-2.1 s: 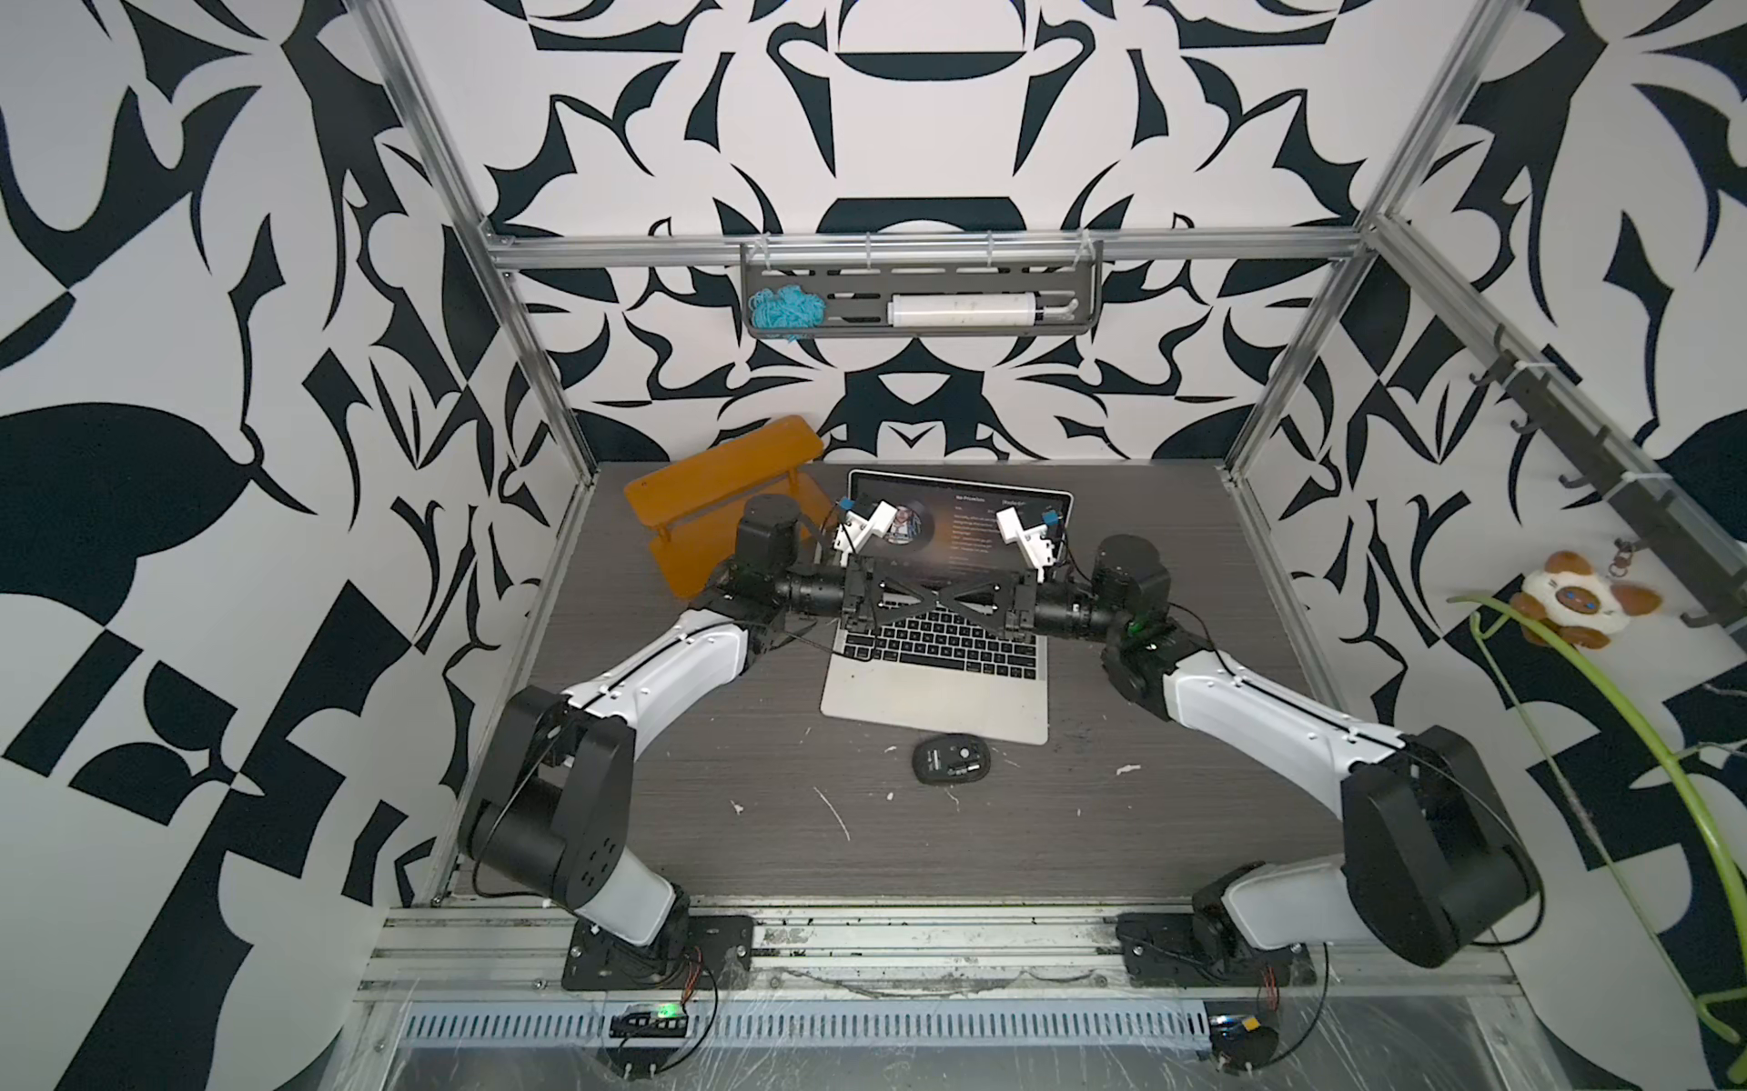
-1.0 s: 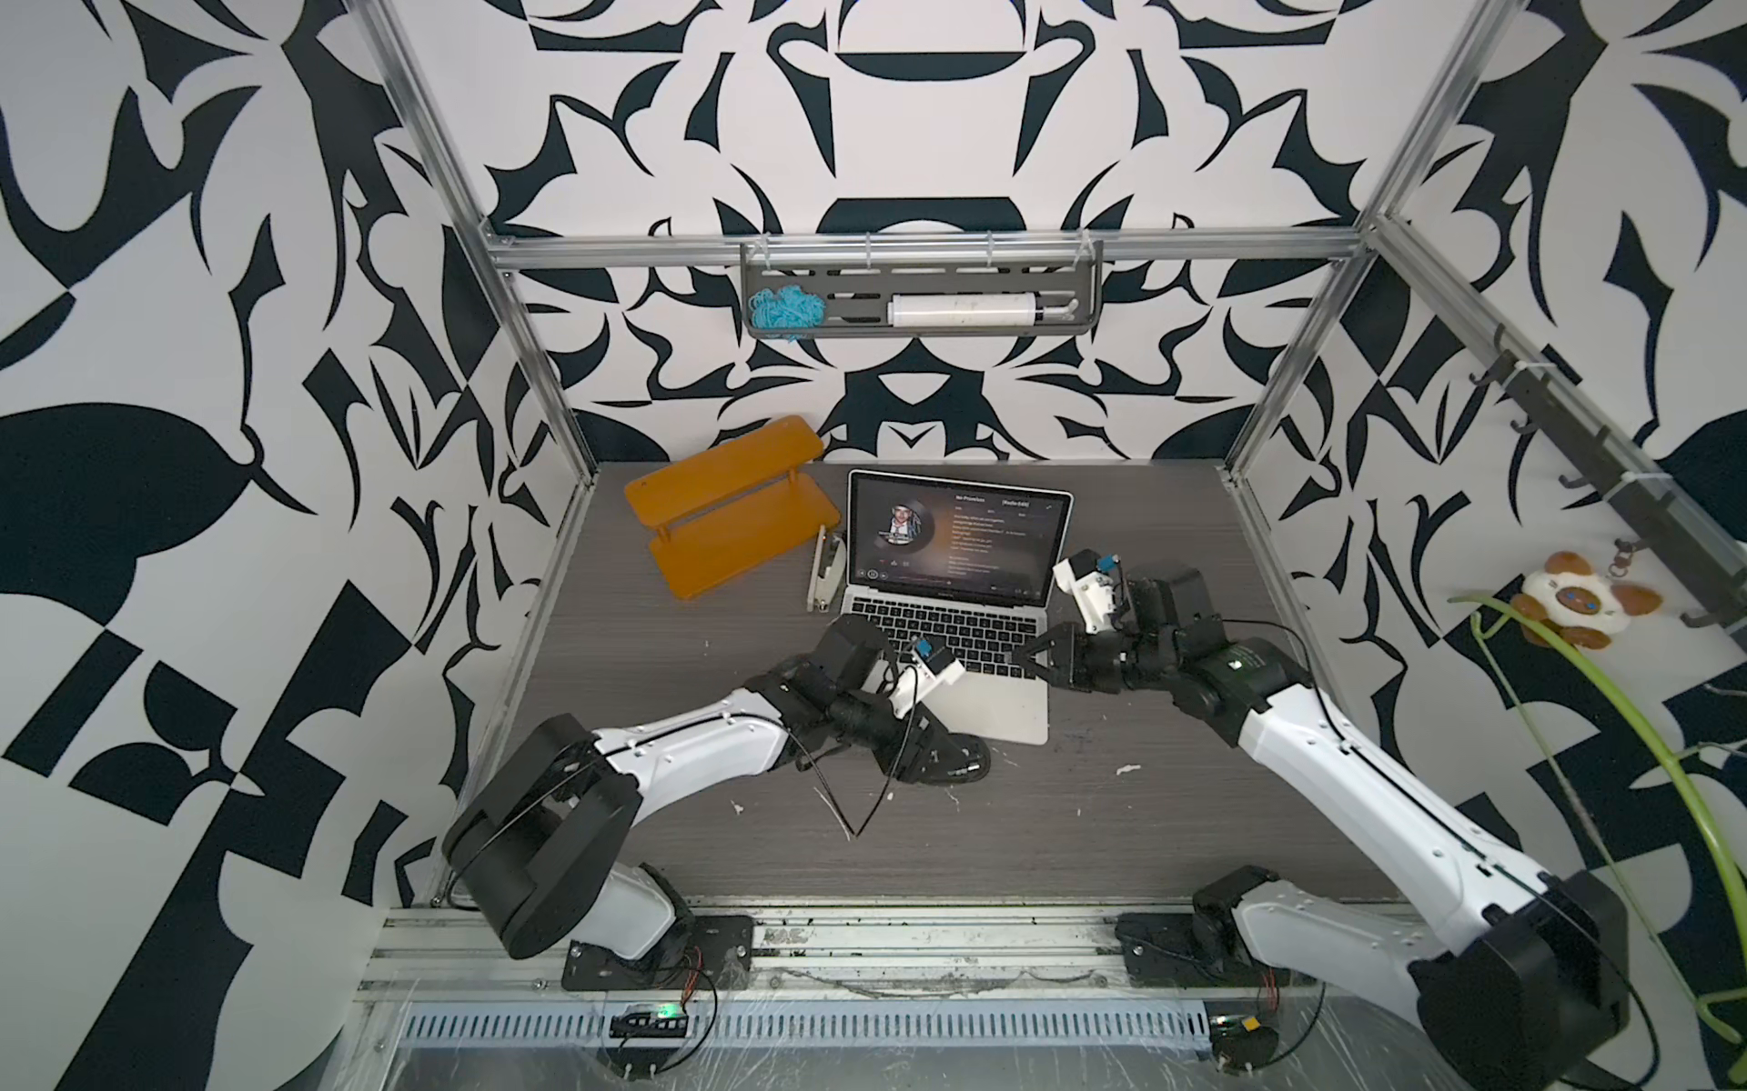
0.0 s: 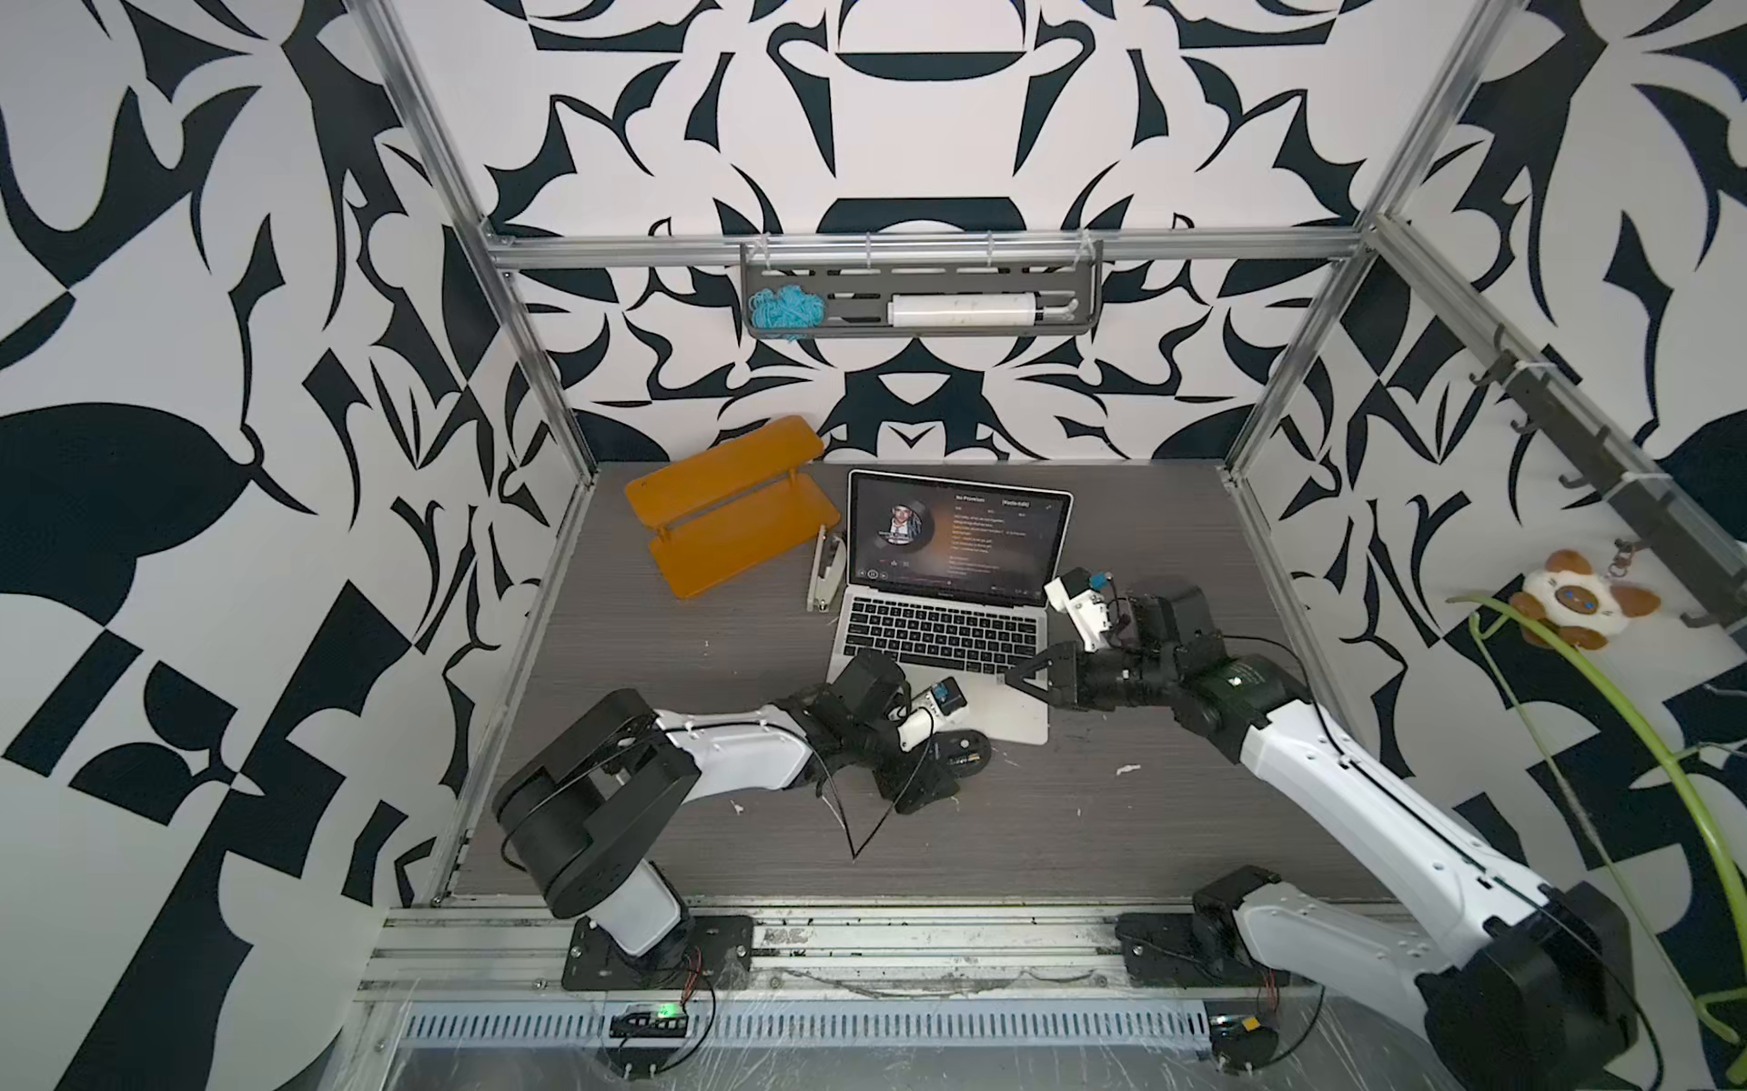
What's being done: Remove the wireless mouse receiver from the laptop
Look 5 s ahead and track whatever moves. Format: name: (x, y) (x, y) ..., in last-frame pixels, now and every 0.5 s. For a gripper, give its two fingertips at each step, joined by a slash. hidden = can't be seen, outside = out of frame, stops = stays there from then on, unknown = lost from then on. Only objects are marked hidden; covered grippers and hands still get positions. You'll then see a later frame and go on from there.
black wireless mouse: (953, 756) (958, 758) (958, 761) (958, 759) (963, 761) (990, 777) stops
robot's left gripper: (931, 734)/(955, 788) (936, 735)/(959, 790) (949, 740)/(967, 797) (952, 738)/(968, 787) (959, 744)/(973, 785) (987, 763)/(998, 806) stops
robot's right gripper: (1009, 678)/(1010, 678) (1008, 676)/(1009, 676) (1008, 676)/(1009, 677) (1015, 691)/(1016, 691) (1006, 739)/(1007, 739) (1025, 762)/(1027, 762) (1023, 762)/(1024, 761) (1020, 759)/(1022, 759) stops

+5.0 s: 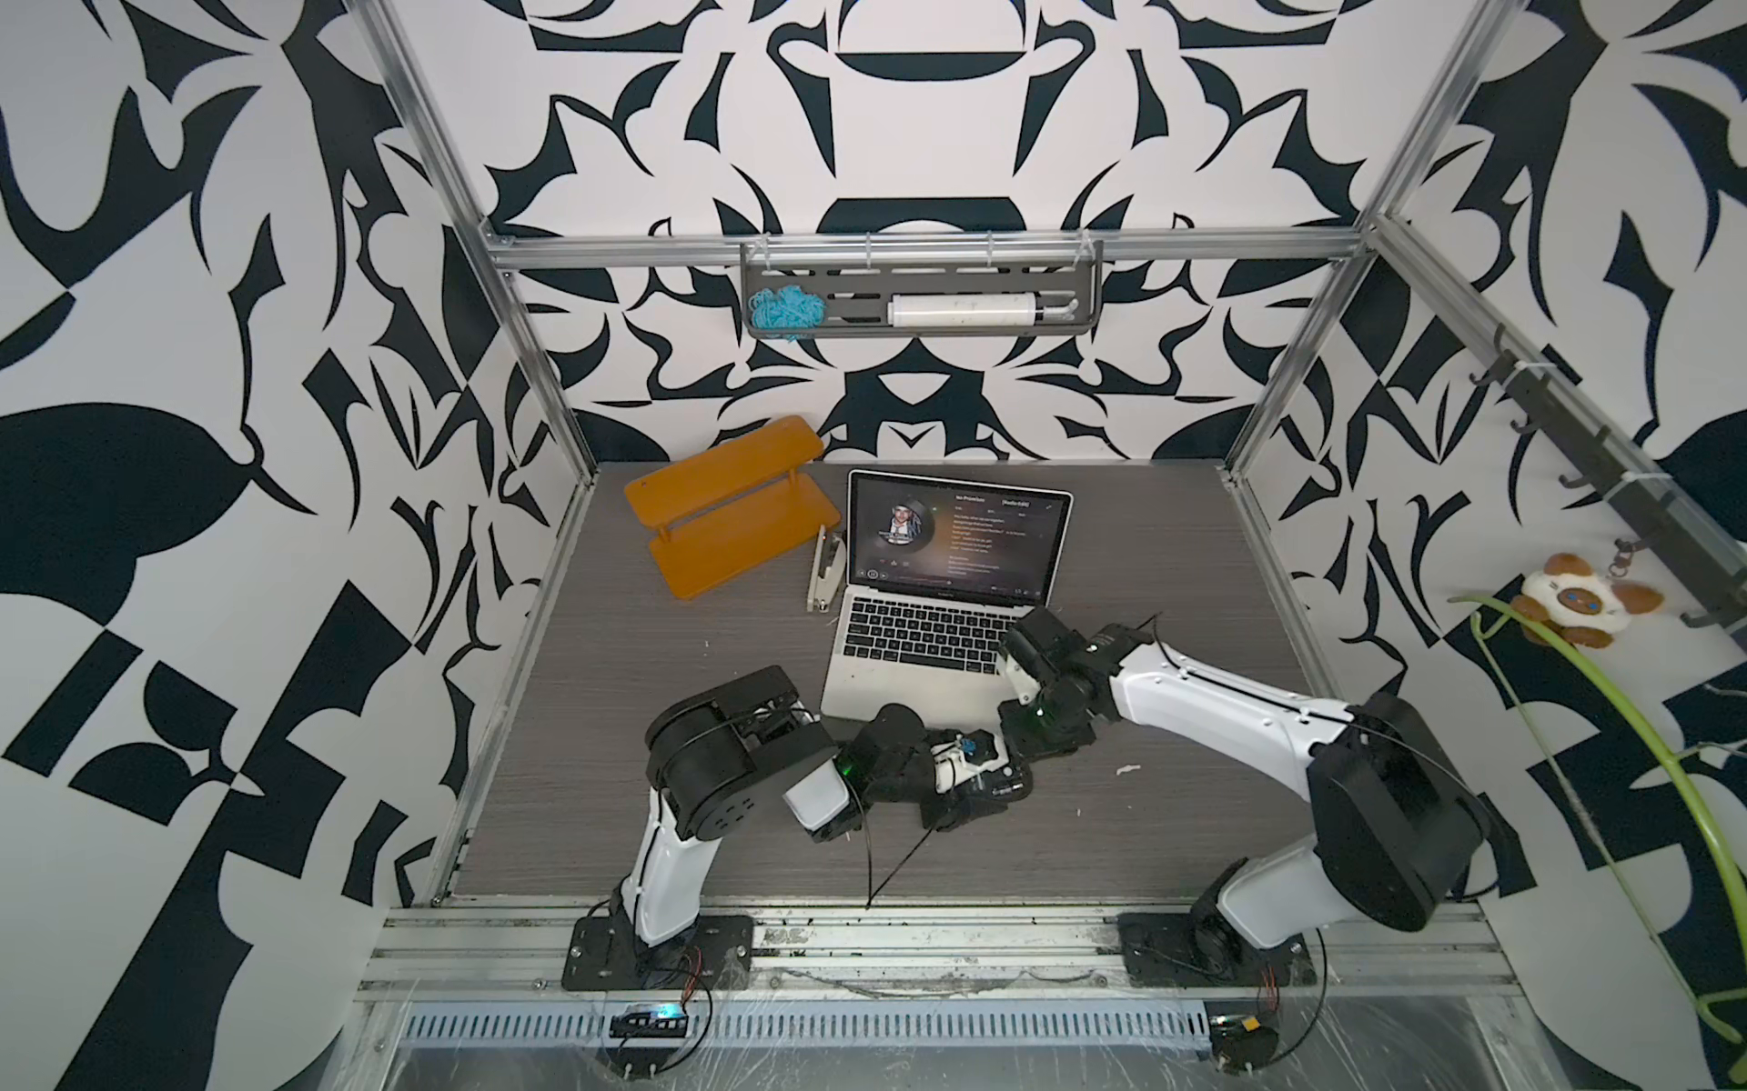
tiny USB mouse receiver: hidden hidden hidden hidden hidden (1021, 717) (1003, 726) (991, 745) stops
robot's left gripper: (991, 762)/(1001, 805) (992, 762)/(1002, 805) (992, 762)/(1002, 805) (995, 760)/(1004, 803) (996, 760)/(1005, 803) (984, 760)/(993, 803) (966, 756)/(975, 798) stops
robot's right gripper: (1012, 750)/(1028, 747) (1079, 683)/(1110, 681) (1097, 672)/(1125, 667) (1109, 667)/(1120, 665) (1104, 669)/(1104, 669) (1033, 698)/(1033, 698) (1007, 724)/(1007, 724) (984, 755)/(984, 755) stops

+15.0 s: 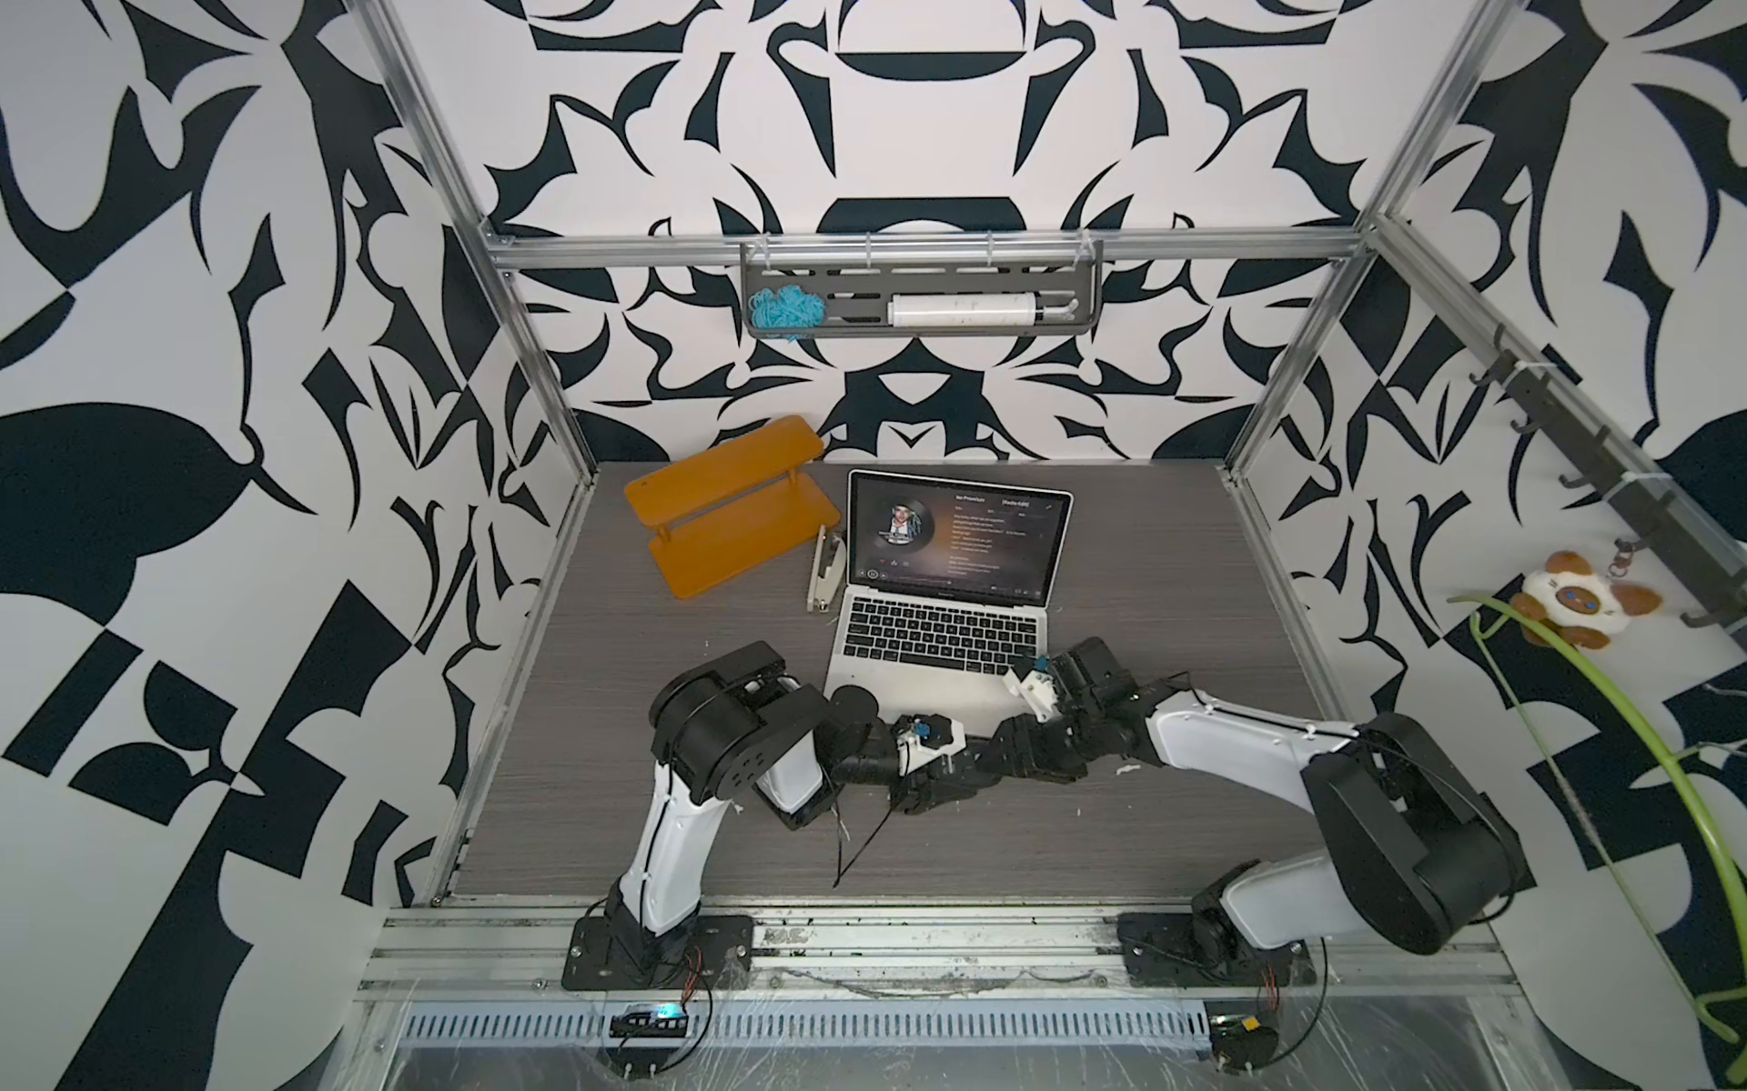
black wireless mouse: (964, 769) (964, 769) (966, 769) (966, 769) (960, 773) (949, 781) (945, 773) (944, 769) (947, 761) (952, 735) (964, 715)
robot's left gripper: (964, 750)/(970, 792) (965, 749)/(970, 792) (967, 750)/(972, 792) (966, 749)/(971, 791) (964, 751)/(970, 793) (946, 763)/(954, 804) (943, 748)/(951, 793) (941, 748)/(949, 793) (940, 747)/(948, 792) (913, 697)/(943, 750) (937, 675)/(953, 667)
robot's right gripper: (983, 765)/(1011, 769) (988, 767)/(1009, 770) (977, 769)/(998, 772) (967, 766)/(992, 771) (991, 760)/(1022, 768) (990, 748)/(1017, 761) (967, 753)/(987, 768) (942, 749)/(956, 762) (934, 757)/(939, 763) (955, 724)/(960, 730) (977, 683)/(980, 687)

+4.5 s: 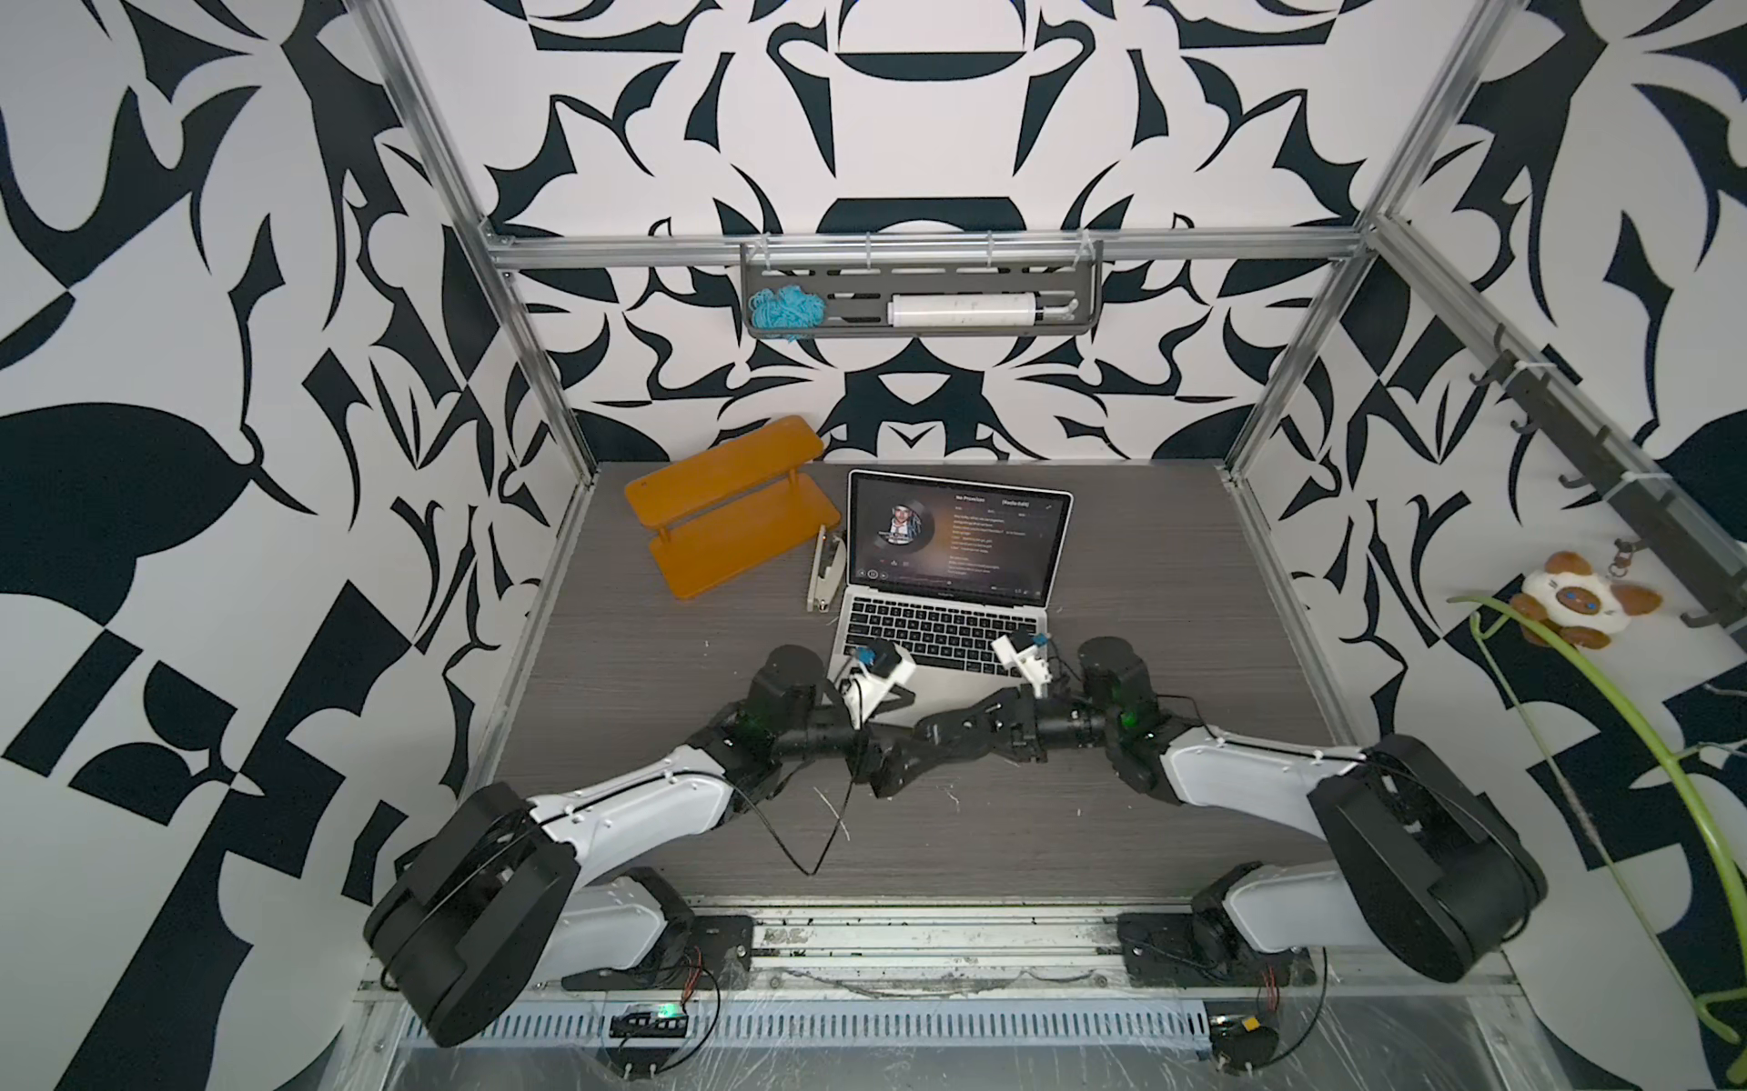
black wireless mouse: (953, 734) (965, 715) (977, 696) (977, 688) (977, 685) (976, 686) (974, 691) stops
robot's left gripper: (913, 697)/(943, 750) (937, 675)/(953, 667) (958, 672)/(964, 664) (967, 691)/(974, 690) (971, 694)/(974, 693) (970, 695)/(973, 693) (969, 696)/(971, 694) (965, 700)/(968, 697) stops
robot's right gripper: (956, 723)/(961, 730) (977, 683)/(980, 687) (982, 684)/(985, 689) (980, 676)/(984, 681) (977, 676)/(981, 680) (991, 670)/(998, 679) (998, 691)/(1002, 696) (994, 695)/(998, 699) (991, 699)/(995, 702) (991, 700)/(995, 704) (979, 721)/(983, 725)

